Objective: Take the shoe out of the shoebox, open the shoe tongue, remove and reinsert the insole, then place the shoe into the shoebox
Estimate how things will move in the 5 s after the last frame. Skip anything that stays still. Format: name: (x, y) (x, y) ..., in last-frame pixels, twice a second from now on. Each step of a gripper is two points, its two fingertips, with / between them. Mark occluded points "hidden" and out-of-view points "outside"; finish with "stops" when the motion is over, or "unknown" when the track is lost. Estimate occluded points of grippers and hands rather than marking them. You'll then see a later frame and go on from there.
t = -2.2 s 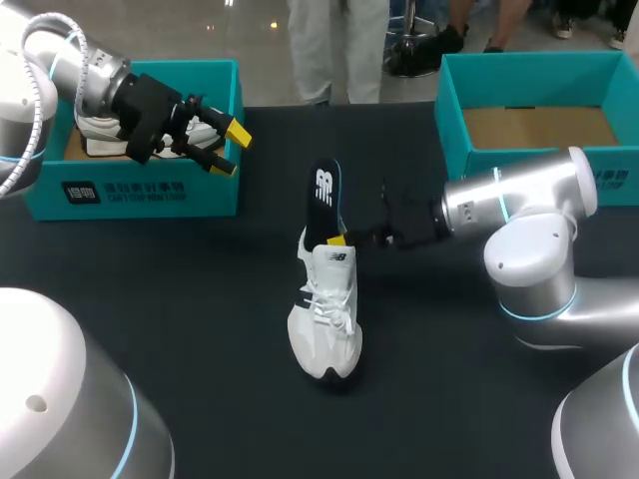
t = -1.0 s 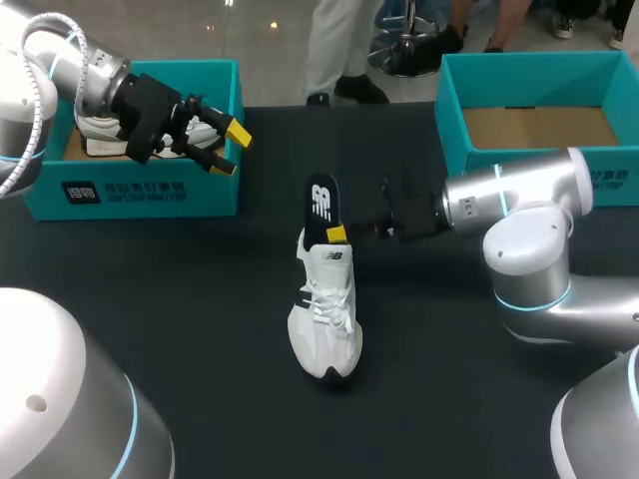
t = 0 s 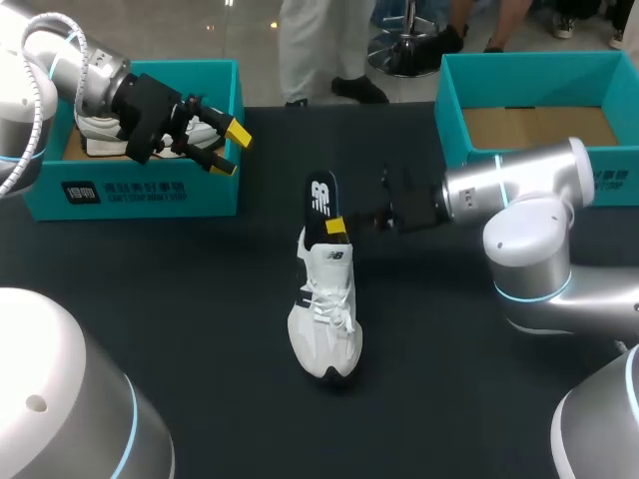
black insole: (323, 255) (323, 263) (323, 268) (323, 270) (323, 278) (323, 284) (324, 286) (324, 289) stops
robot's right gripper: (326, 229)/(328, 228) (326, 239)/(326, 239) (324, 239)/(329, 237) (325, 225)/(326, 225) (324, 241)/(325, 241) (323, 244)/(327, 243) (322, 230)/(326, 228) (323, 241)/(324, 241) (322, 245)/(325, 244) (317, 240)/(328, 236) (319, 232)/(332, 227)

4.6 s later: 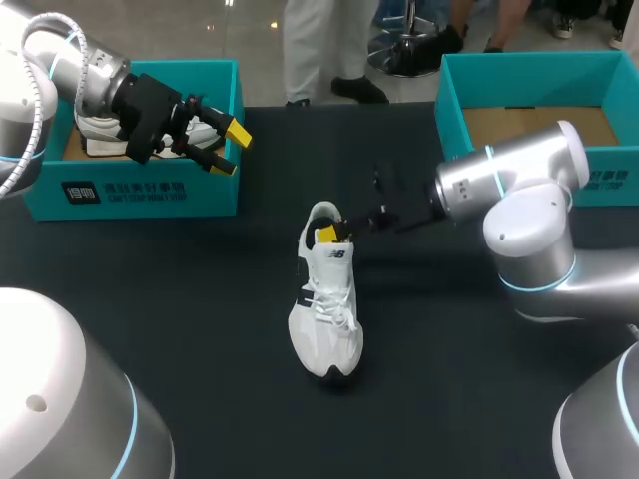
robot's right gripper: (317, 239)/(328, 235) (320, 229)/(333, 225) (330, 220)/(342, 217) (341, 218)/(341, 218) (341, 209)/(341, 209) (334, 222)/(334, 222) (336, 222)/(336, 222) (333, 221)/(333, 221) (319, 231)/(319, 231) (322, 241)/(322, 241) (321, 241)/(321, 241)

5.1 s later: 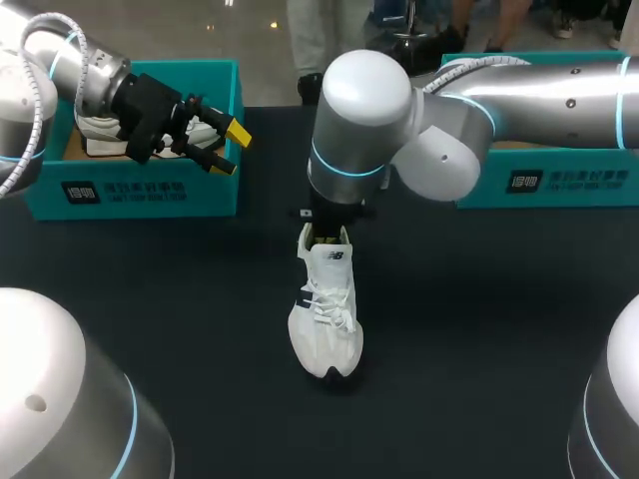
robot's right gripper: (321, 240)/(321, 240) (323, 246)/(323, 246) (323, 252)/(323, 252) (329, 271)/(329, 271) (326, 267)/(326, 267) (331, 268)/(331, 268) (315, 268)/(345, 267) (304, 267)/(355, 267) (299, 270)/(352, 269) (302, 272)/(345, 273) (325, 276)/(329, 276)

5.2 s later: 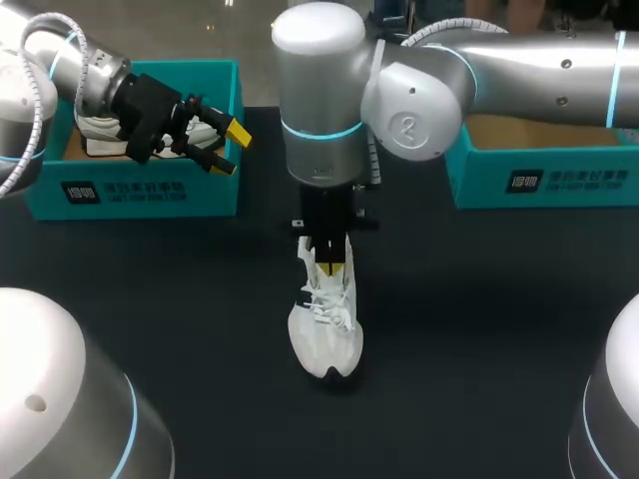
robot's right gripper: (330, 275)/(330, 275) (329, 269)/(329, 269) (324, 255)/(324, 255) (329, 252)/(329, 252) (328, 251)/(328, 251) (327, 249)/(327, 249) (334, 234)/(334, 234) (345, 224)/(345, 224) (335, 206)/(335, 206) (322, 218)/(324, 187) (324, 222)/(321, 181)

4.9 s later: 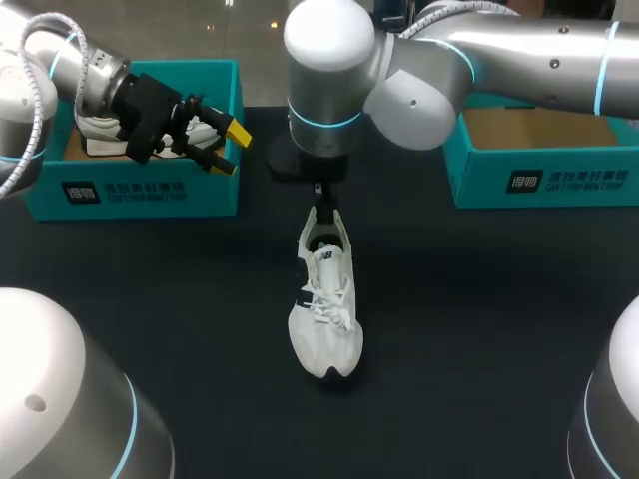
white sneaker: (326, 294) (326, 294) (326, 294) (328, 294) (333, 293) (327, 281) (349, 254) (360, 227) (368, 205) (381, 197) (432, 175)
black insole: (324, 300) (324, 300) (324, 300) (327, 300) (333, 299) (327, 287) (349, 261) (359, 234) (367, 213) (380, 205) (430, 183)
robot's right gripper: (323, 220)/(321, 181) (328, 230)/(323, 191) (327, 234)/(323, 202) (325, 231)/(323, 213) (324, 227)/(323, 221) (324, 215)/(324, 209) (338, 188)/(338, 182) (350, 148)/(349, 142) (352, 131)/(351, 125) (352, 128)/(351, 122) (413, 104)/(412, 98)

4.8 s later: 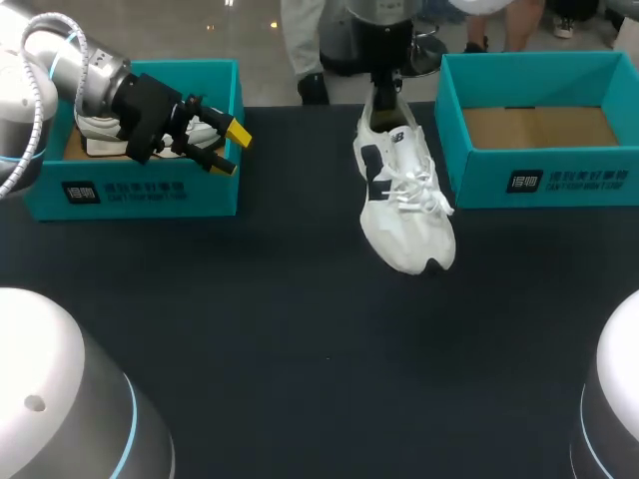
white sneaker: (401, 185) (477, 161) (486, 155) (494, 149) (548, 137) (577, 131) (599, 130) (622, 127) (626, 118) (596, 97) (579, 88)
black insole: (400, 193) (475, 169) (484, 163) (492, 157) (546, 145) (575, 139) (597, 138) (619, 135) hidden hidden hidden
robot's right gripper: (384, 113)/(383, 106) (453, 94)/(452, 88) (478, 83)/(477, 77) (478, 83)/(477, 78) (530, 73)/(529, 68) (572, 70)/(572, 65) (572, 71)/(572, 65) (616, 75)/(616, 69) outside outside outside

